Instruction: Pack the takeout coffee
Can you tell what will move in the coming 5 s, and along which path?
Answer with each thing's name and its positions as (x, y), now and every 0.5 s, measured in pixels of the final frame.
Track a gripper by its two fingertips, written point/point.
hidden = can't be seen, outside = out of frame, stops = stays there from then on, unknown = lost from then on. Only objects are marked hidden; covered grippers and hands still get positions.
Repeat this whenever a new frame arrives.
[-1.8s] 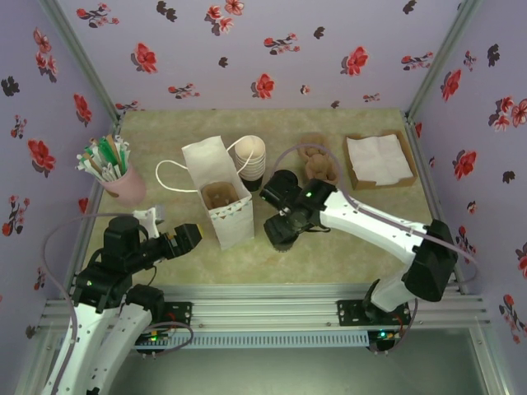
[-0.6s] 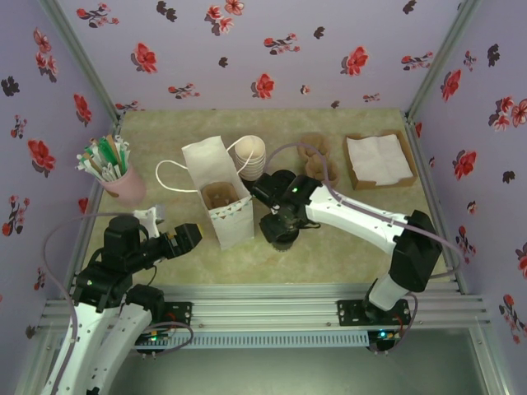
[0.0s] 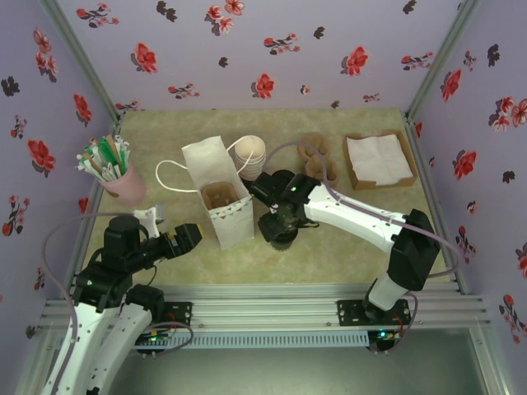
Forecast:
white paper bag with handles: (220, 195) (220, 195) (220, 195) (220, 195) (220, 195) (220, 195) (220, 195) (220, 195) (220, 195) (226, 192) (231, 192)
black lidded coffee cup: (283, 237) (283, 237) (283, 237) (283, 237) (283, 237) (283, 237) (284, 236) (285, 233) (298, 231) (303, 228) (305, 226)
robot's left gripper: (182, 237)/(202, 229) (182, 237)/(202, 229) (182, 237)/(202, 229) (182, 237)/(202, 229) (182, 237)/(202, 229) (182, 237)/(202, 229) (182, 237)/(202, 229) (178, 236)/(199, 227) (184, 232)/(196, 224) (210, 227)/(220, 222) (219, 230)/(230, 225)
robot's right gripper: (271, 232)/(293, 221) (271, 232)/(295, 221) (271, 232)/(295, 221) (271, 231)/(294, 221) (271, 232)/(294, 222) (272, 231)/(294, 222) (272, 231)/(294, 222) (275, 230)/(295, 221) (290, 227)/(312, 219) (297, 224)/(319, 216) (298, 224)/(321, 215)

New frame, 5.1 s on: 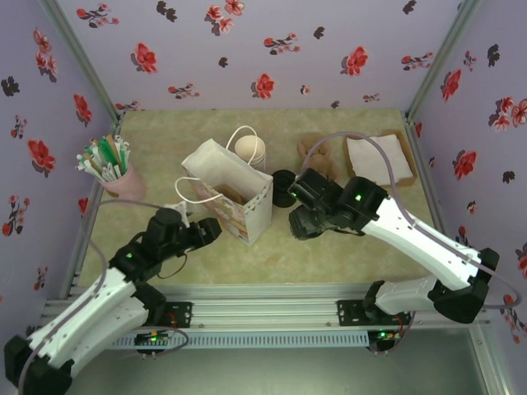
white paper bag with handles: (231, 192) (231, 192) (231, 192) (231, 192) (240, 198) (248, 204) (256, 211) stops
black lidded coffee cup: (306, 225) (307, 219) (308, 213) (309, 207) (294, 202) (279, 197) (264, 193) (261, 194) (260, 197) (261, 203) (262, 209)
brown pulp cup carrier: (235, 207) (235, 207) (235, 207) (235, 207) (243, 212) (251, 218) (259, 224) stops
robot's left gripper: (209, 230)/(221, 224) (167, 174)/(187, 169) (174, 136)/(184, 131) (193, 159)/(197, 157) (213, 165)/(217, 164) (225, 172)/(229, 170) (212, 174)/(219, 171) (201, 183)/(208, 179) (191, 196)/(199, 191) (189, 210)/(197, 205) (190, 218)/(198, 213)
robot's right gripper: (299, 223)/(322, 215) (305, 223)/(328, 216) (307, 219)/(331, 212) (310, 208)/(334, 200) (306, 201)/(329, 192) (289, 194)/(311, 184) (270, 188)/(292, 177) (258, 192)/(280, 179) (253, 193)/(274, 180) (250, 201)/(270, 187) (249, 206)/(269, 192)

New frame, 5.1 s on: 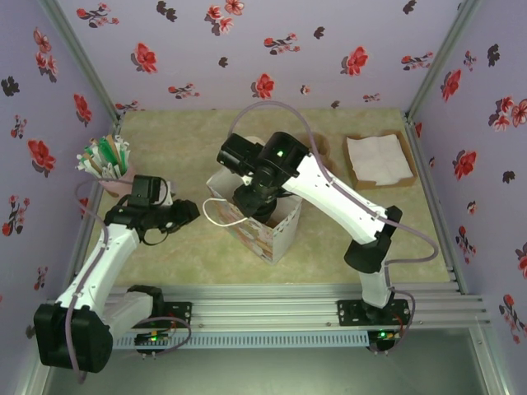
black lidded coffee cup: (263, 210) (266, 213) (266, 209) (268, 210) (269, 214) (271, 217) (273, 219) (274, 221) (276, 225) stops
robot's left gripper: (191, 218)/(198, 213) (192, 218)/(200, 213) (196, 217)/(203, 212) (197, 219)/(204, 214) (199, 218)/(206, 214) (200, 218)/(207, 213) (196, 230)/(203, 225) (215, 233)/(221, 229) (218, 226)/(225, 222) stops
robot's right gripper: (249, 207)/(269, 192) (254, 210)/(273, 195) (254, 204)/(274, 191) (255, 200)/(275, 187) (255, 211)/(274, 197) (259, 212)/(278, 198) (261, 217)/(280, 203) (262, 218)/(280, 204) (267, 225)/(285, 210) stops

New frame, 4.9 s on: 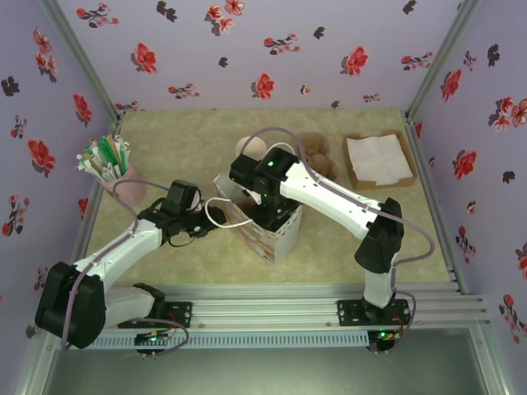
robot's left gripper: (219, 225)/(225, 220) (220, 217)/(226, 212) (213, 215)/(222, 209) (198, 216)/(214, 207) (191, 218)/(213, 204) stops

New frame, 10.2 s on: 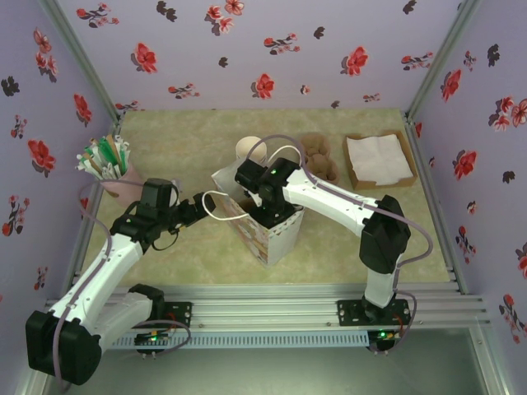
robot's left gripper: (189, 218)/(212, 204) (189, 218)/(212, 204) (189, 218)/(212, 204) (189, 217)/(212, 204) (189, 217)/(212, 204) (188, 215)/(210, 202) (182, 203)/(202, 193) (182, 183)/(205, 179) (193, 175)/(217, 174) (200, 176)/(222, 175) (203, 175)/(225, 174)

